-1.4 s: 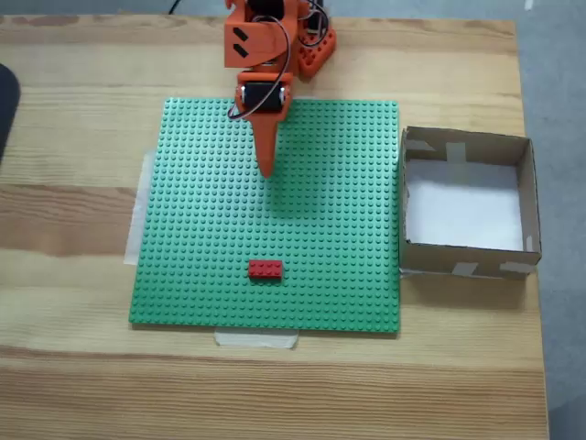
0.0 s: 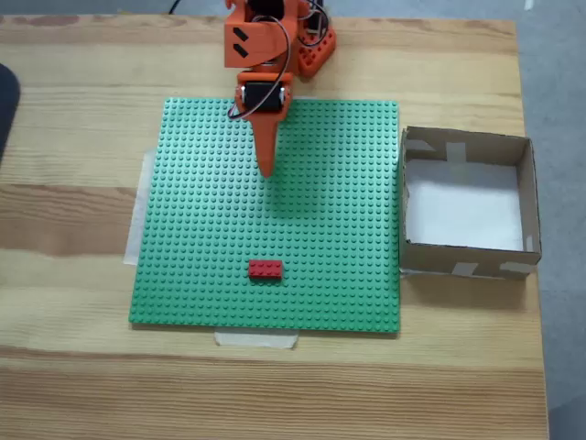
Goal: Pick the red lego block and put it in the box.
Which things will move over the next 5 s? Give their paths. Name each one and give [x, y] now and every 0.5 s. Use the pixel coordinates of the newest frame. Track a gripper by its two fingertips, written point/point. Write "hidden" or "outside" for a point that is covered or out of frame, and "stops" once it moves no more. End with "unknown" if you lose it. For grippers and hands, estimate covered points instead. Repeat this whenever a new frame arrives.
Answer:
orange gripper: [266, 176]/[266, 173] [266, 176]/[266, 173] [266, 176]/[266, 173] [266, 176]/[266, 173] [266, 176]/[266, 173] [265, 176]/[265, 173] [265, 175]/[265, 172] [261, 178]/[261, 175] [256, 182]/[256, 179] [250, 201]/[251, 197] [245, 227]/[247, 218]

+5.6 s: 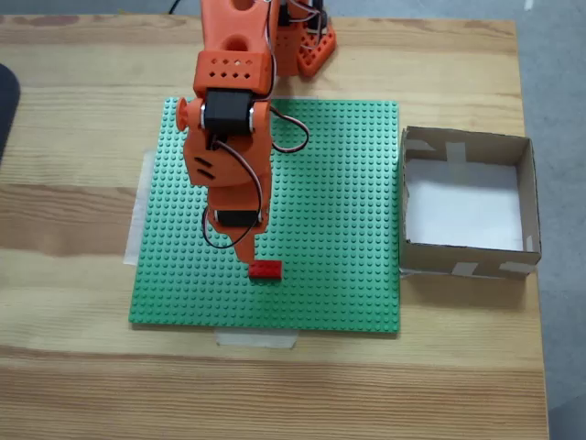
red lego block: [265, 269] [265, 269] [265, 269] [265, 269] [265, 269] [265, 269] [266, 268] [266, 263] [289, 243] [353, 207] [417, 170]
orange gripper: [246, 263]/[249, 232] [256, 281]/[257, 246] [262, 291]/[260, 254] [263, 294]/[262, 257] [261, 292]/[260, 258] [259, 285]/[259, 259] [259, 281]/[259, 259] [259, 278]/[260, 255] [285, 255]/[282, 234] [353, 219]/[345, 199] [421, 182]/[409, 163]

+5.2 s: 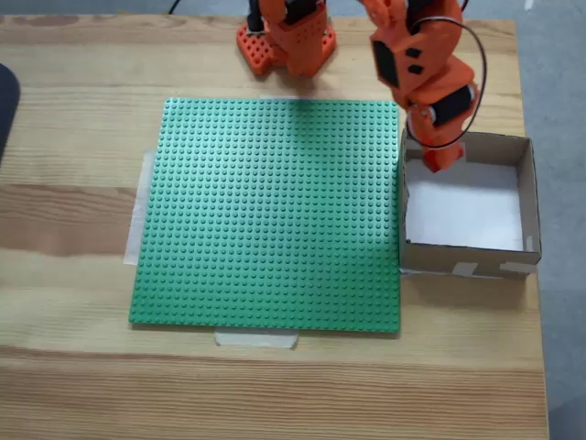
red lego block: [442, 156] [464, 162] [471, 167] [467, 193] [477, 228] [484, 242] stops
orange gripper: [448, 168]/[434, 149] [471, 173]/[456, 157] [477, 178]/[462, 163] [476, 184]/[458, 168] [472, 180]/[450, 166] [431, 162]/[418, 153] [367, 158]/[363, 153] [303, 166]/[302, 162] [264, 172]/[264, 169] stops

